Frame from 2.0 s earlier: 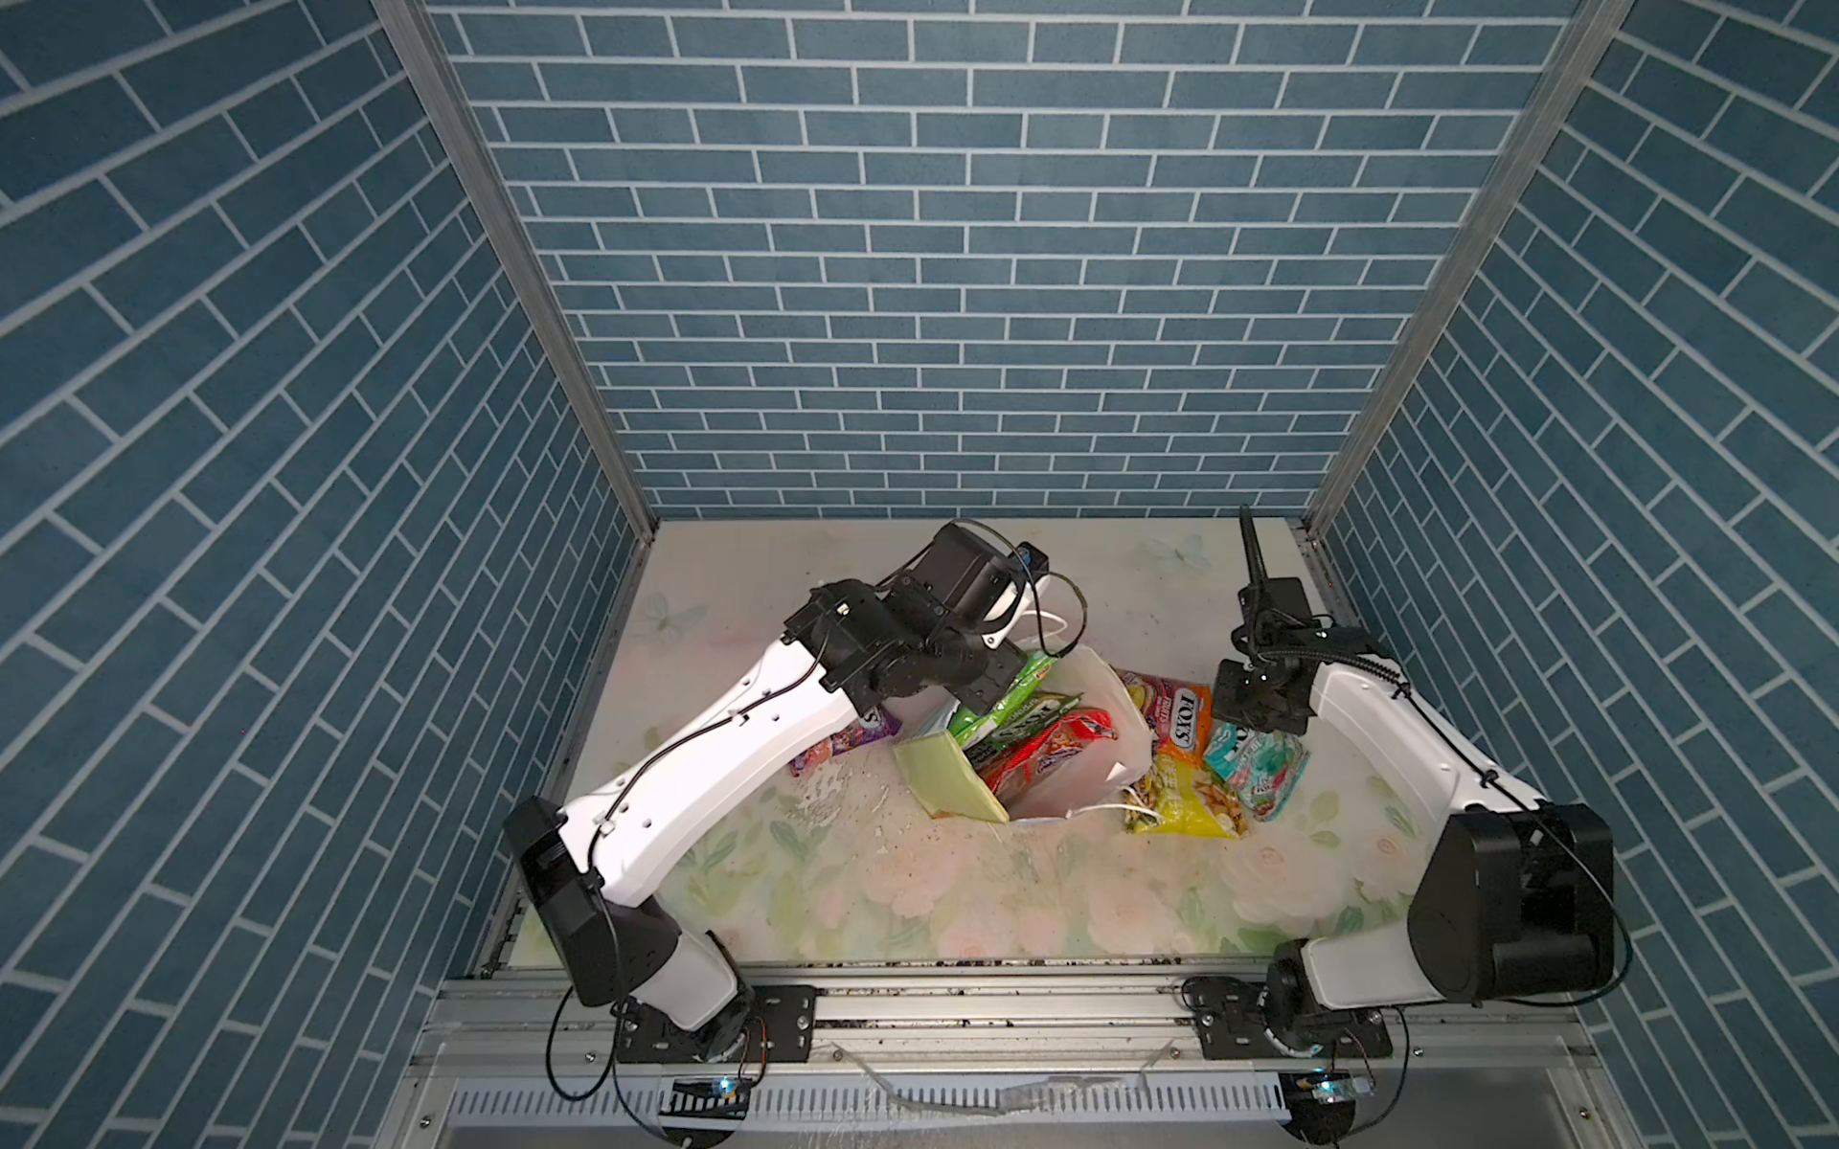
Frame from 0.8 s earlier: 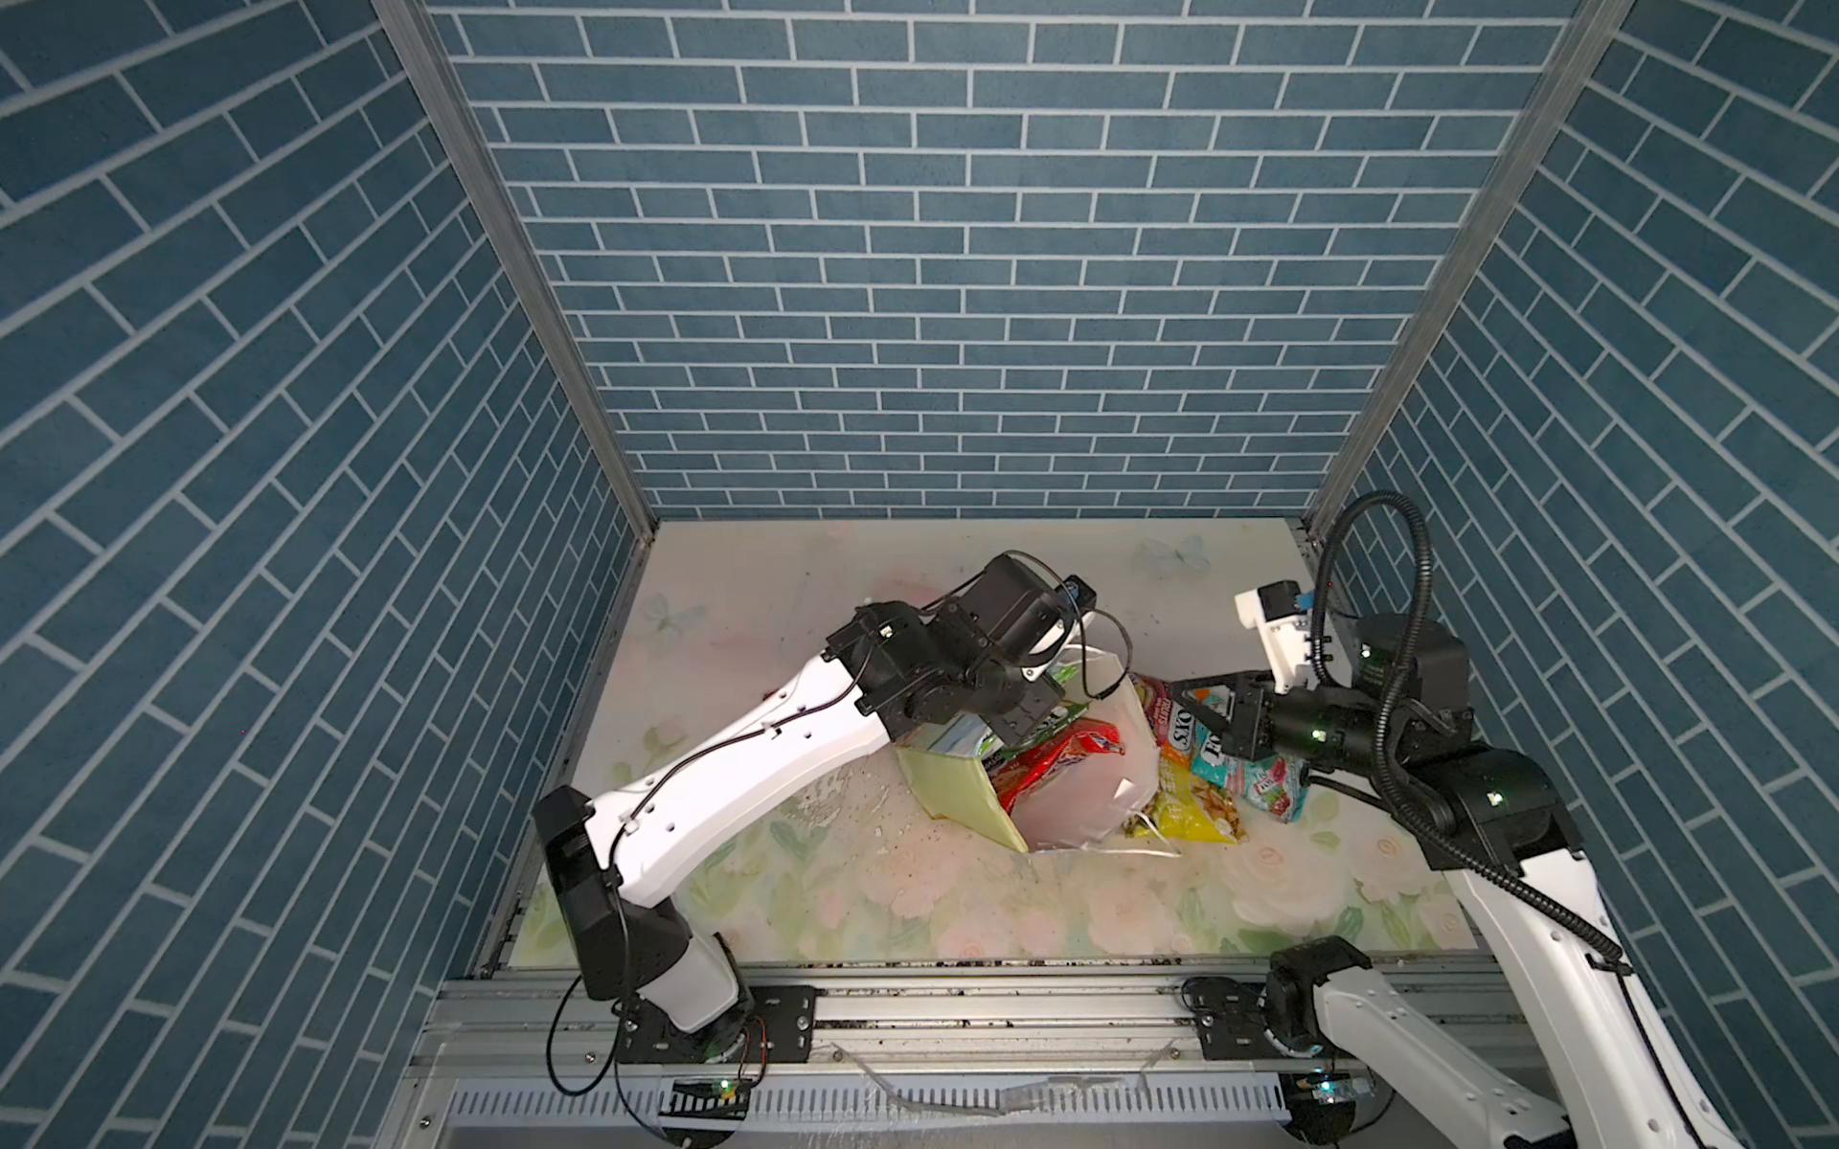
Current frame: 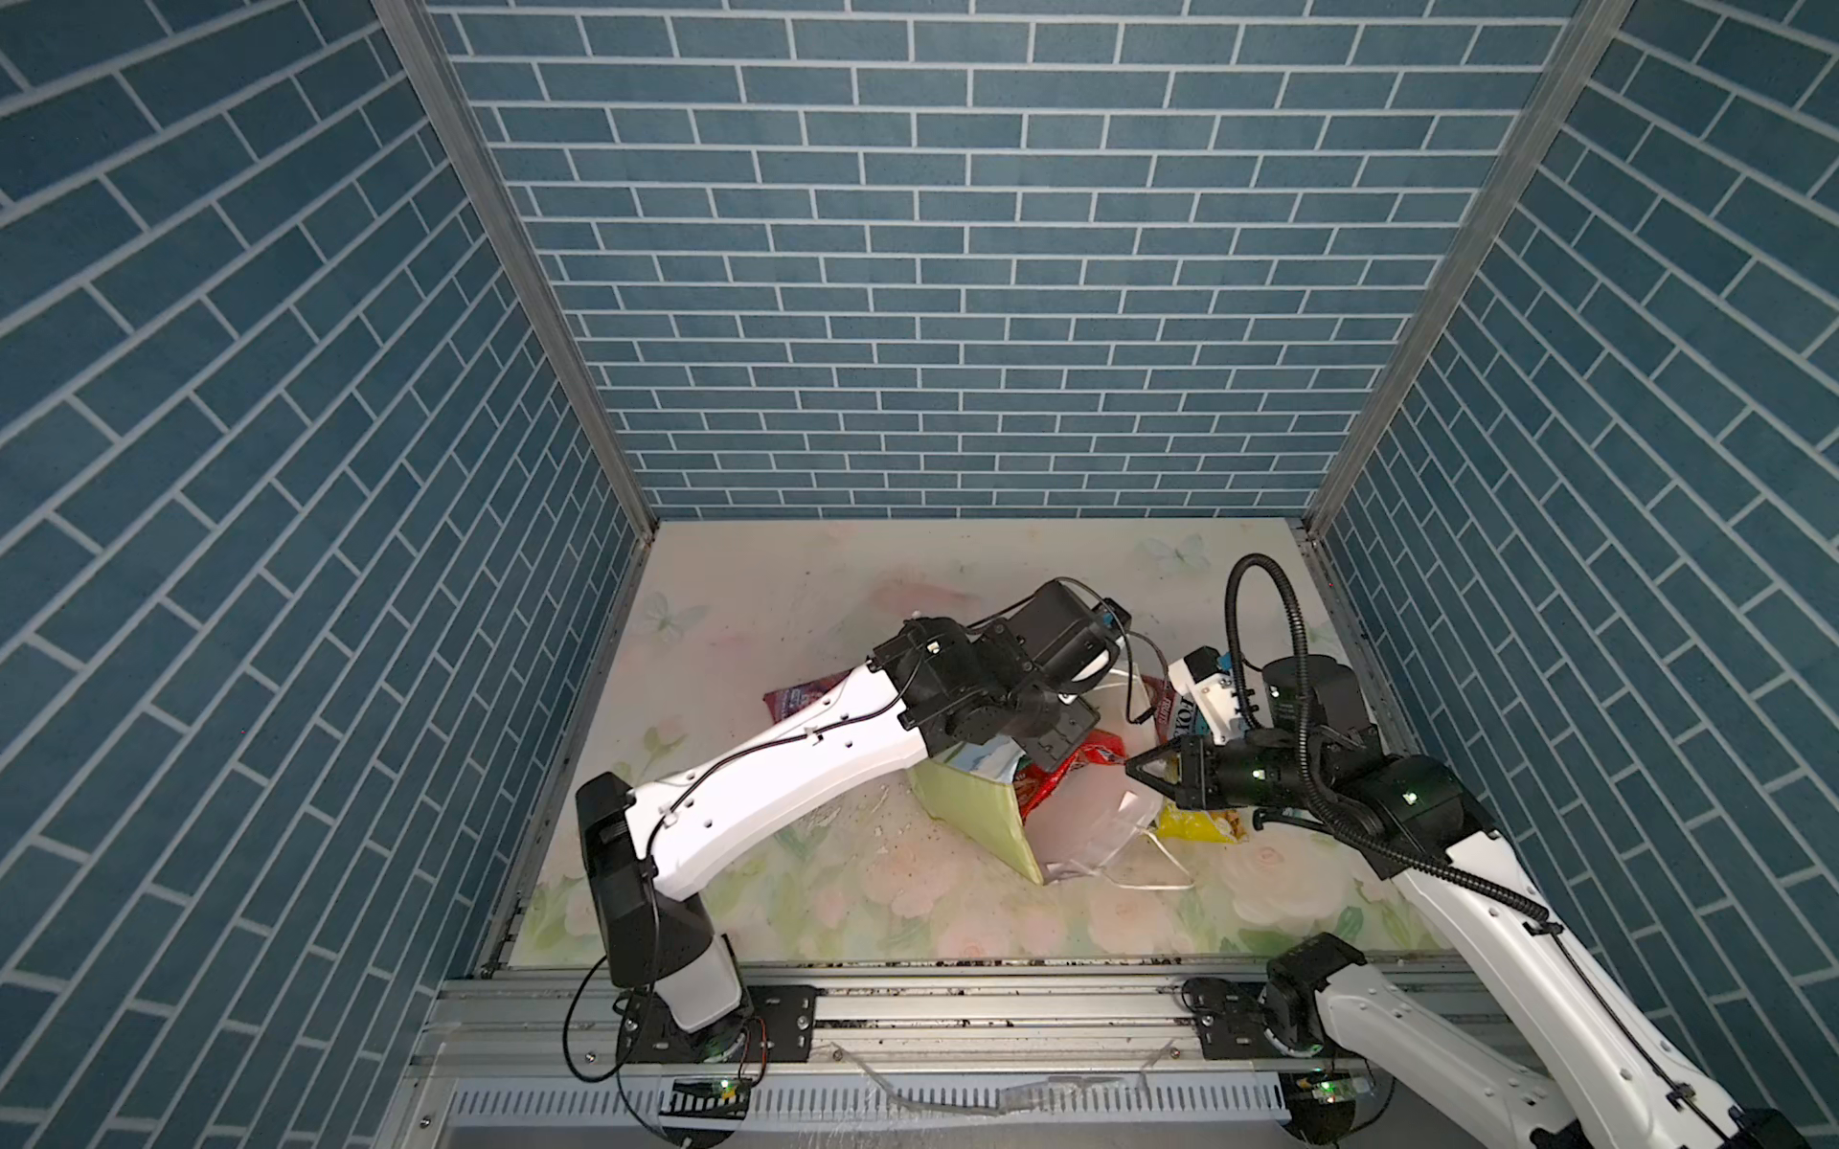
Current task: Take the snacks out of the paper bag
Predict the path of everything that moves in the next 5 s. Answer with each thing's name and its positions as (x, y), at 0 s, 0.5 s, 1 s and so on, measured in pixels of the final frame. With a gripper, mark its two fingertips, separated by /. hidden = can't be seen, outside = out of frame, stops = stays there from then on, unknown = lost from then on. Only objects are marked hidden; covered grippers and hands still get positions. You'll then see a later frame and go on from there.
robot's left gripper: (1065, 713)/(1065, 713) (1064, 712)/(1064, 712) (1060, 710)/(1060, 710) (1045, 702)/(1045, 702) (1045, 701)/(1045, 701) (1043, 699)/(1043, 699) (1038, 694)/(1038, 694) (1028, 682)/(1028, 682) (1020, 676)/(1020, 676) stops
robot's right gripper: (1127, 768)/(1127, 768) (1101, 742)/(1103, 742) (1067, 740)/(1079, 743) (1049, 727)/(1064, 731) (1043, 713)/(1059, 718) (1034, 704)/(1057, 712) (1047, 702)/(1050, 703) (1056, 703)/(1056, 703) (1066, 692)/(1066, 692) (1072, 692)/(1072, 692) (1103, 705)/(1103, 705)

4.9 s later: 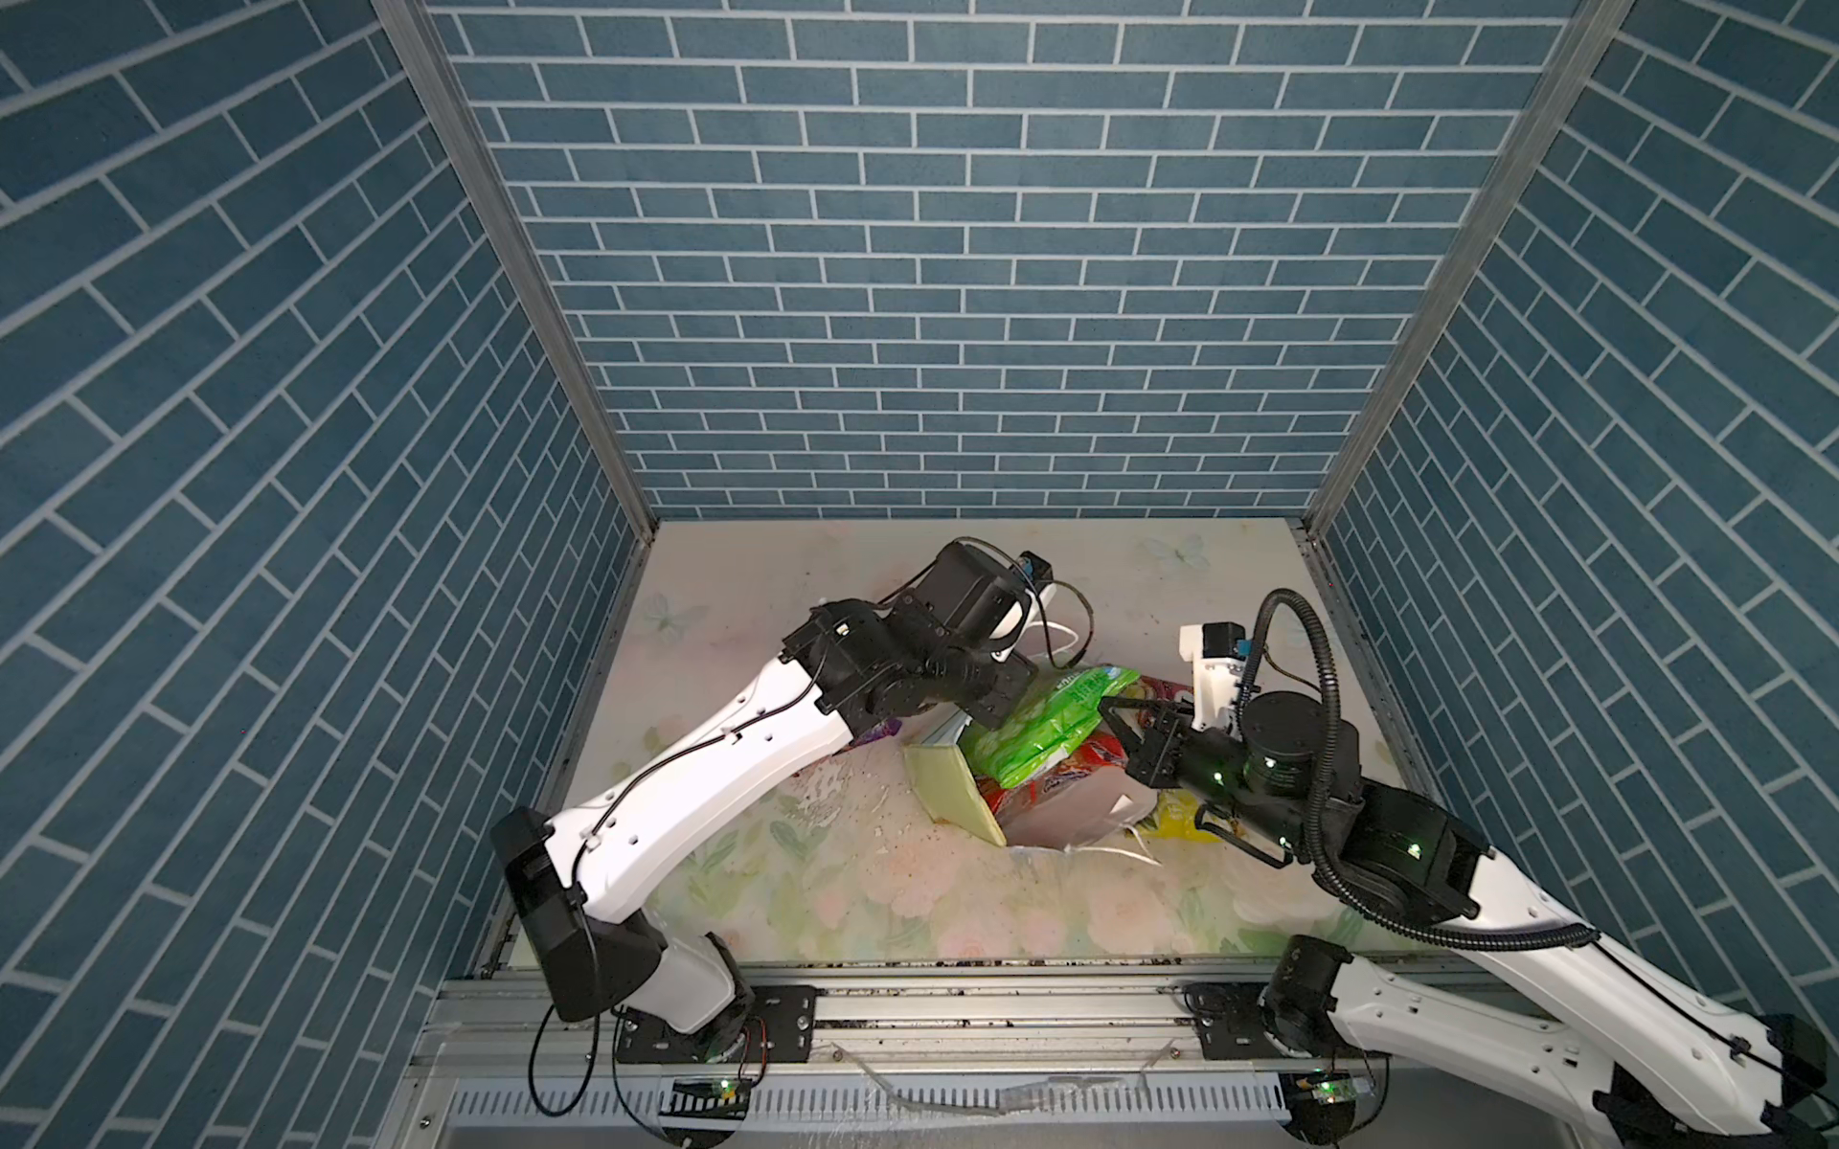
green chip bag: (1049, 727) (1069, 712) (1123, 715) (1287, 666) (1273, 692) (1241, 669) (1161, 655) (1083, 583) (1069, 618) (1100, 655) (1103, 661)
robot's right gripper: (1101, 703)/(1101, 703) (1134, 664)/(1134, 664) (1209, 655)/(1209, 655) (1330, 623)/(1330, 623) (1338, 629)/(1338, 629) (1282, 619)/(1282, 619) (1196, 598)/(1196, 598) (1108, 522)/(1108, 522) (1118, 601)/(1118, 601) (1146, 659)/(1146, 659) (1151, 686)/(1151, 686)

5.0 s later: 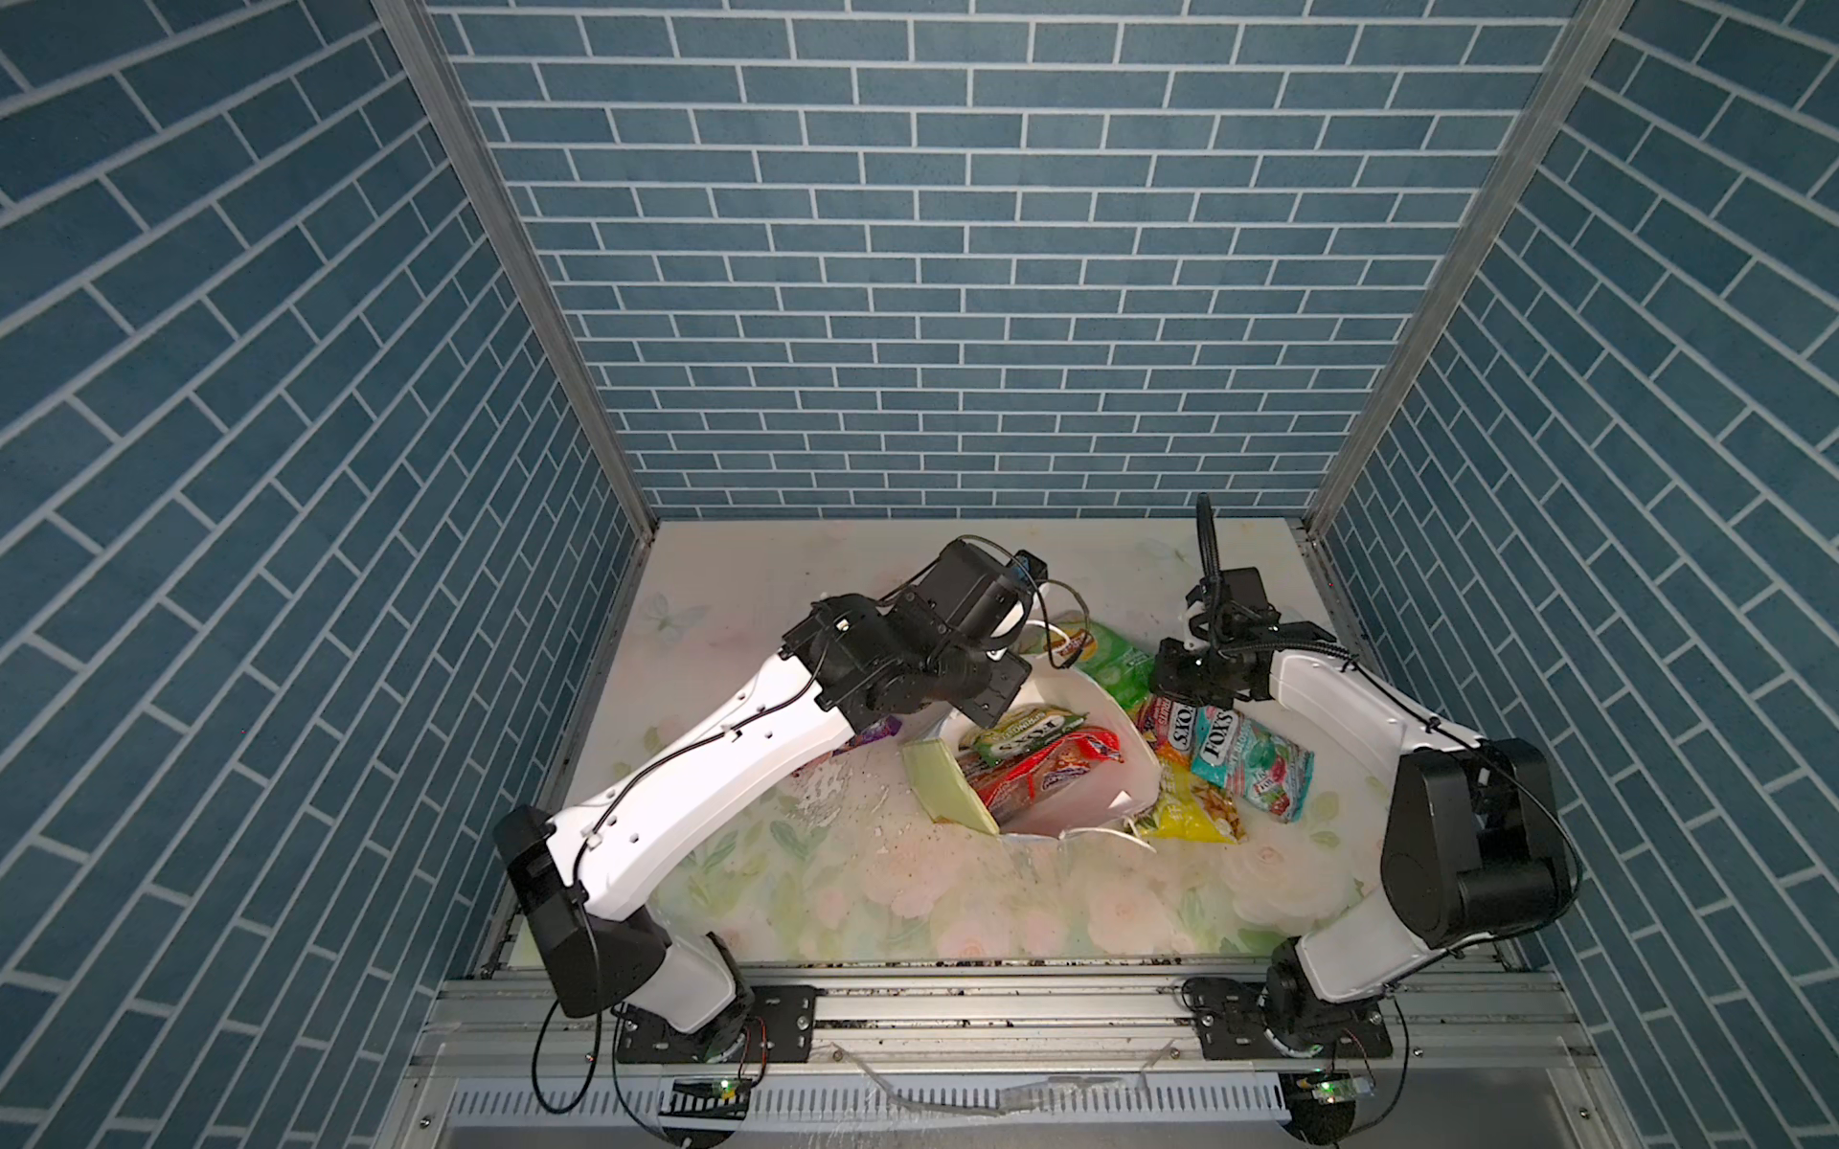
paper bag: (1026, 753) (1026, 753) (1024, 754) (1014, 754) (982, 754) (955, 773) stops
small green candy packet: (1026, 738) (1026, 738) (1026, 740) (1016, 740) (980, 741) (960, 750) hidden hidden hidden hidden hidden
red snack packet: (1049, 767) (1049, 767) (1045, 769) (1034, 769) (1003, 766) (984, 765) stops
robot's left gripper: (1001, 669)/(1001, 669) (1002, 670)/(1002, 670) (1003, 674)/(1003, 674) (1002, 683)/(1002, 683) (976, 699)/(976, 699) (957, 697)/(957, 697) (986, 716)/(986, 716) (980, 706)/(980, 706) (982, 705)/(982, 705) (975, 701)/(975, 701) (960, 706)/(960, 706)
robot's right gripper: (1151, 686)/(1151, 686) (1159, 674)/(1171, 678) (1148, 749)/(1148, 749) (1103, 777)/(1103, 777) (1042, 749)/(1042, 749) (1004, 734)/(1004, 734) (1104, 684)/(1104, 684) (1064, 719)/(1064, 719) (996, 756)/(996, 756) (973, 747)/(973, 747) (994, 785)/(994, 785)

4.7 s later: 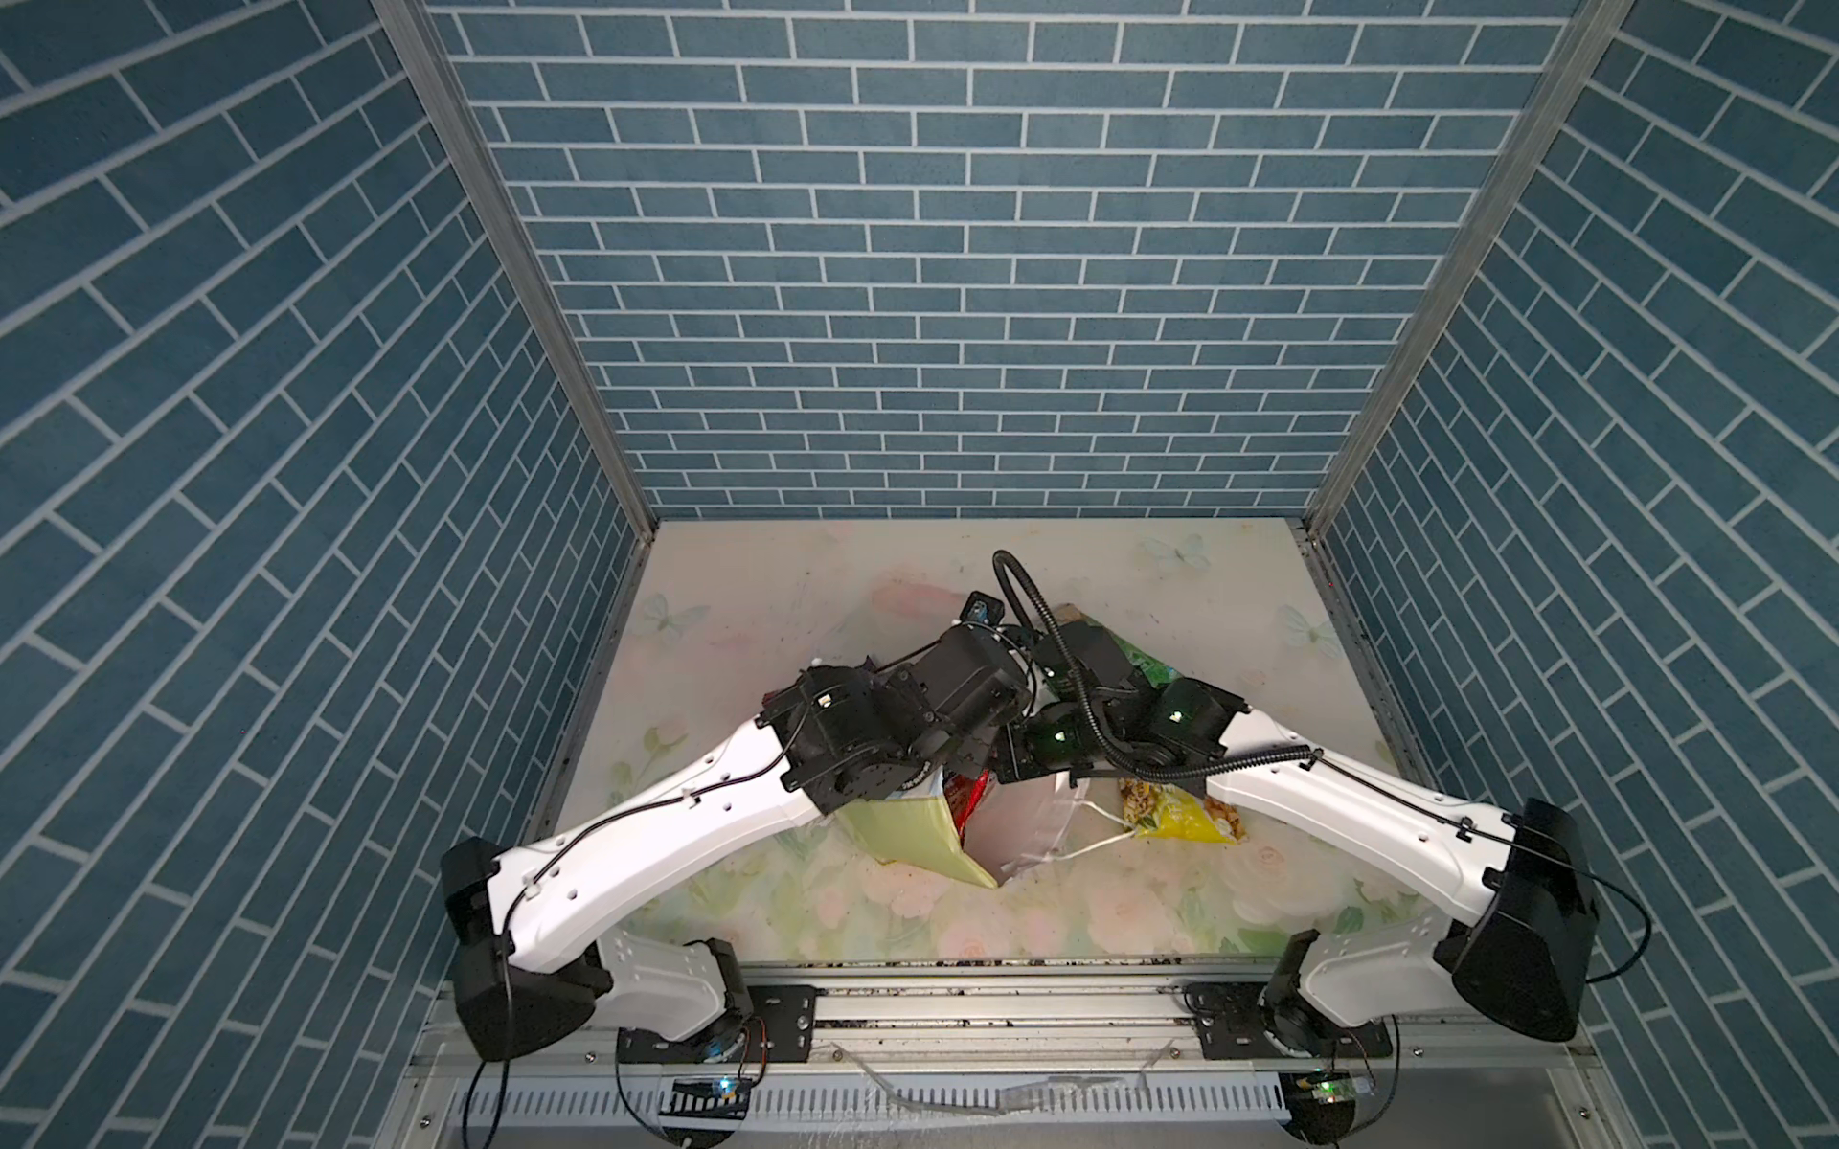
robot's right gripper: (971, 755)/(971, 755) (1017, 810)/(1017, 810) (1027, 797)/(1027, 797) (986, 743)/(986, 743) (982, 733)/(982, 733) (1007, 763)/(1007, 763) (1013, 757)/(1014, 757) (977, 773)/(977, 773) (980, 790)/(980, 790) (972, 785)/(976, 785) (981, 765)/(1000, 769)

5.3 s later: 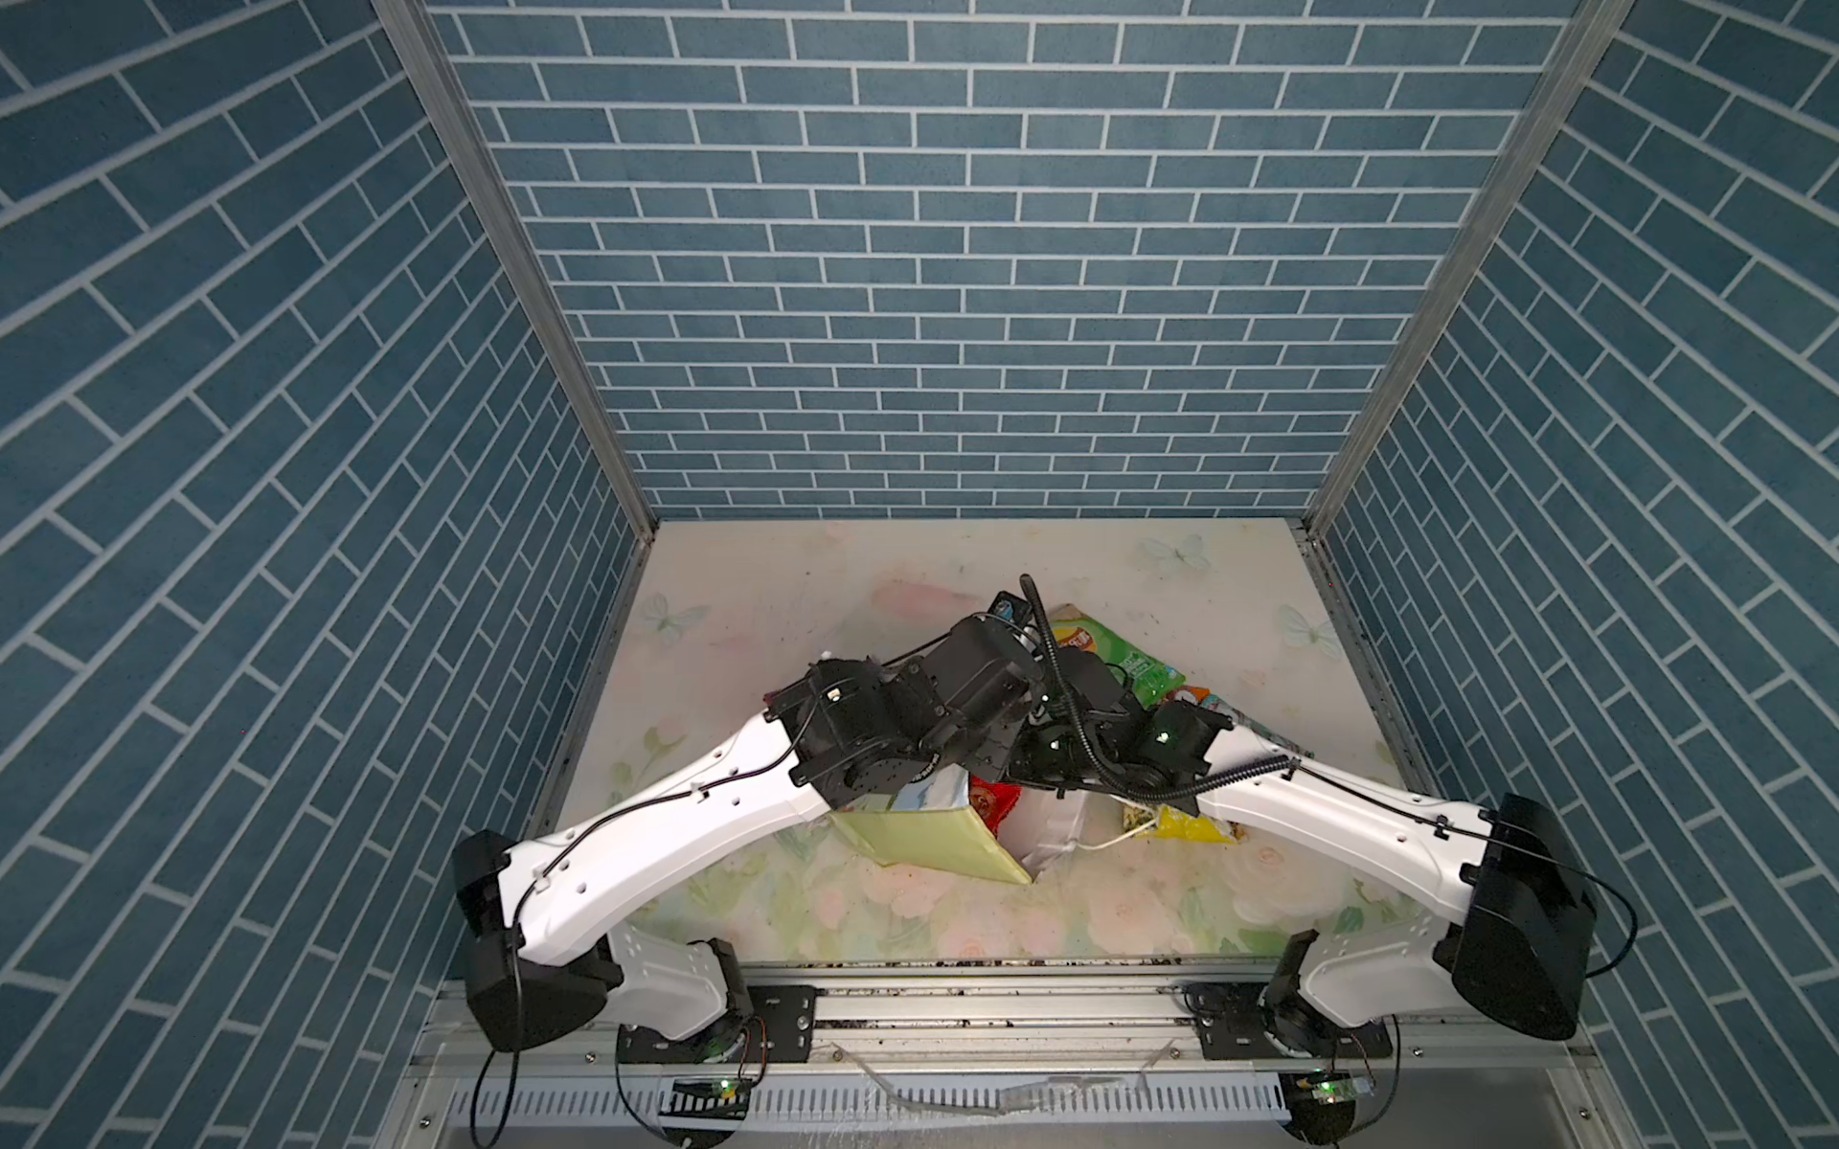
small green candy packet: hidden hidden hidden hidden hidden hidden (1017, 724) (1029, 719) (1040, 712) (1060, 701) (1103, 675)
robot's left gripper: (994, 708)/(997, 710) (996, 708)/(999, 710) (988, 701)/(991, 702) (983, 697)/(987, 699) (991, 699)/(996, 701) (981, 697)/(986, 700) (982, 696)/(987, 698) (976, 693)/(980, 696) (964, 689)/(968, 692) stops
robot's right gripper: (972, 755)/(990, 759) (958, 747)/(977, 751) (957, 745)/(962, 746) (968, 748)/(968, 748) (986, 736)/(986, 736) (999, 732)/(999, 732) (1014, 727)/(1014, 727) (1030, 723)/(1030, 723) (1048, 700)/(1048, 700) (1064, 675)/(1064, 675) (1111, 644)/(1111, 644)

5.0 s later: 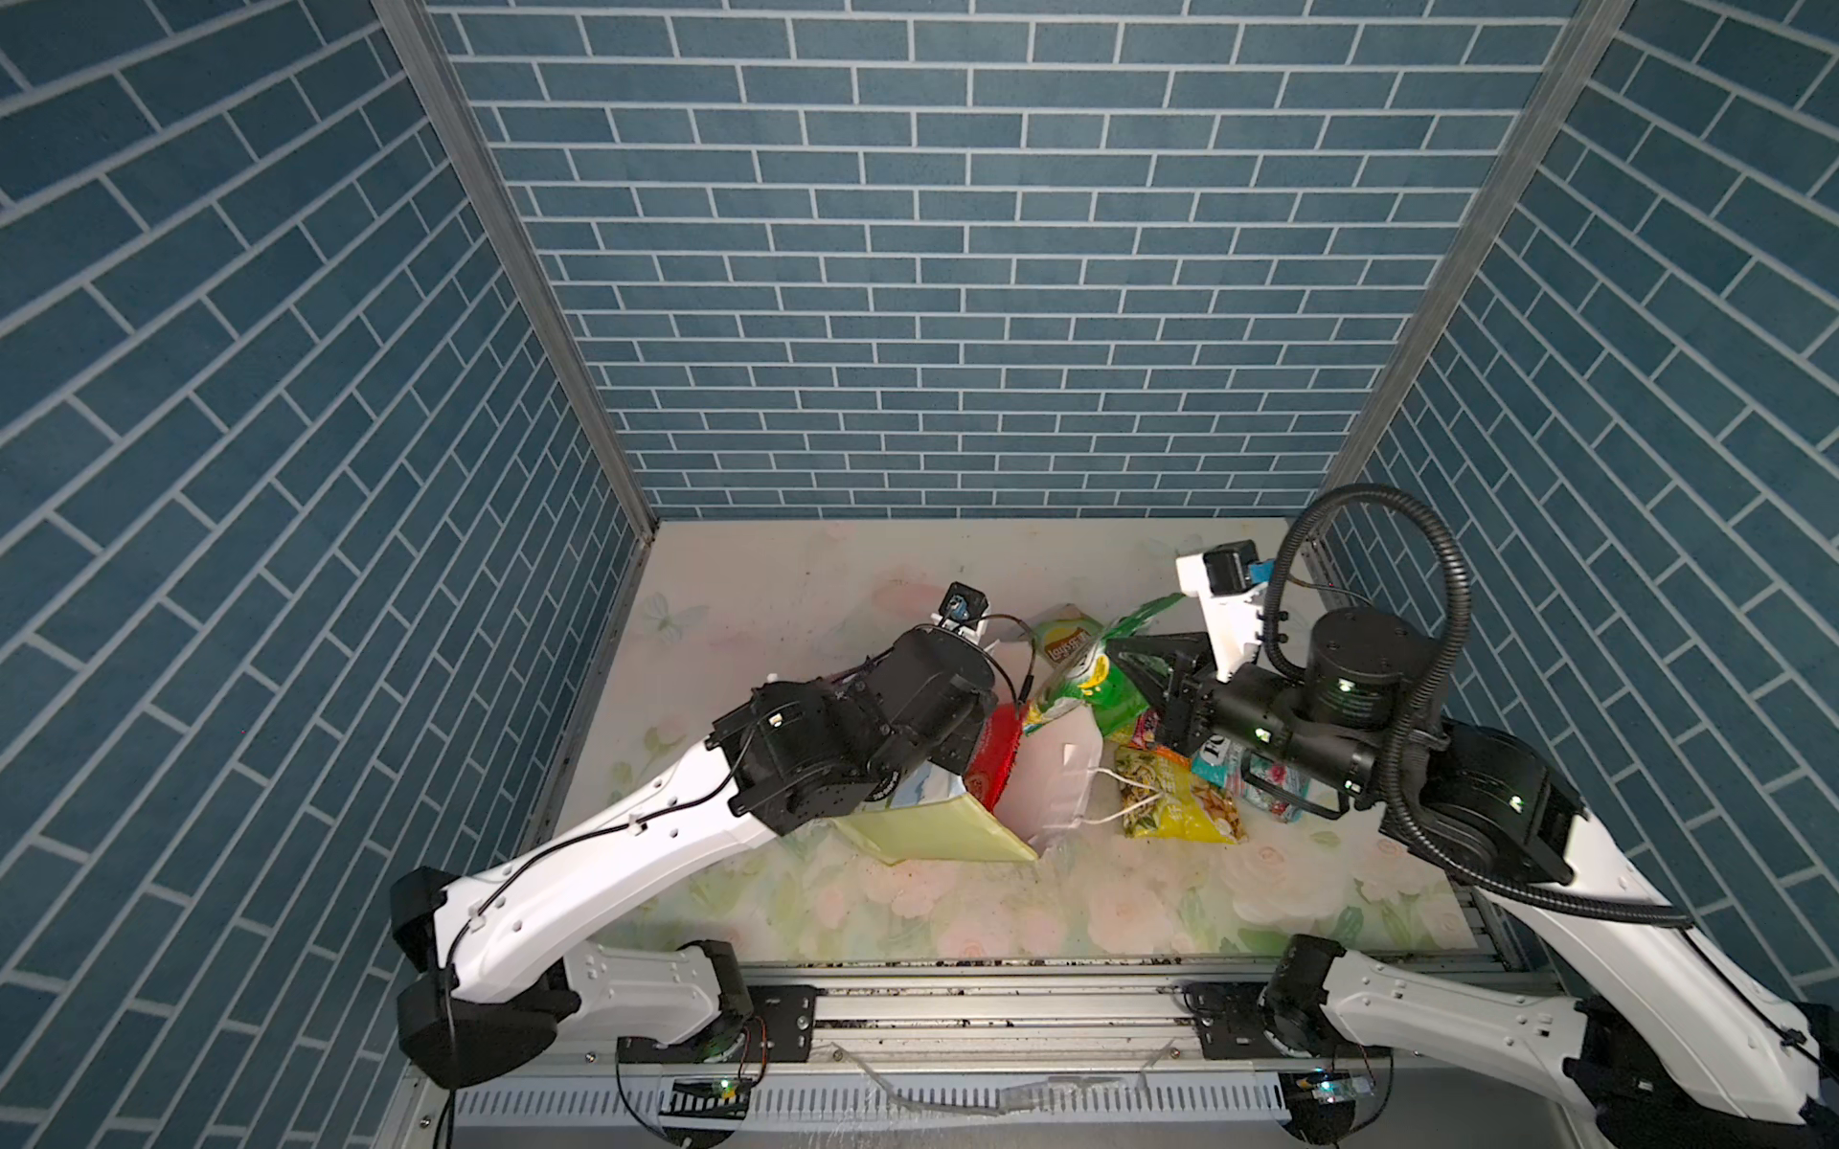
paper bag: (968, 767) (979, 769) (979, 765) (973, 759) (970, 756) (969, 753) (960, 747) (949, 744) stops
small green candy packet: (1103, 675) (1218, 706) (1245, 751) (1167, 776) (1108, 783) (1083, 791) (1069, 799) stops
red snack packet: (994, 755) (1011, 758) (1009, 757) (999, 754) (995, 752) (992, 750) (977, 747) (966, 739) stops
robot's left gripper: (958, 686)/(963, 688) (941, 684)/(947, 686) (927, 685)/(933, 688) (902, 683)/(908, 686) (904, 684)/(911, 687) (900, 681)/(907, 683) (869, 678)/(877, 680) (845, 684)/(851, 686) (834, 701)/(839, 702) stops
robot's right gripper: (1110, 644)/(1110, 644) (1260, 638)/(1260, 638) (1244, 745)/(1244, 745) (1144, 756)/(1144, 756) (1084, 771)/(1084, 771) (1081, 762)/(1081, 762) (1088, 722)/(1097, 722) (1100, 649)/(1115, 649) (1063, 691)/(1082, 690) (1047, 696)/(1068, 695) (1049, 697)/(1065, 696)

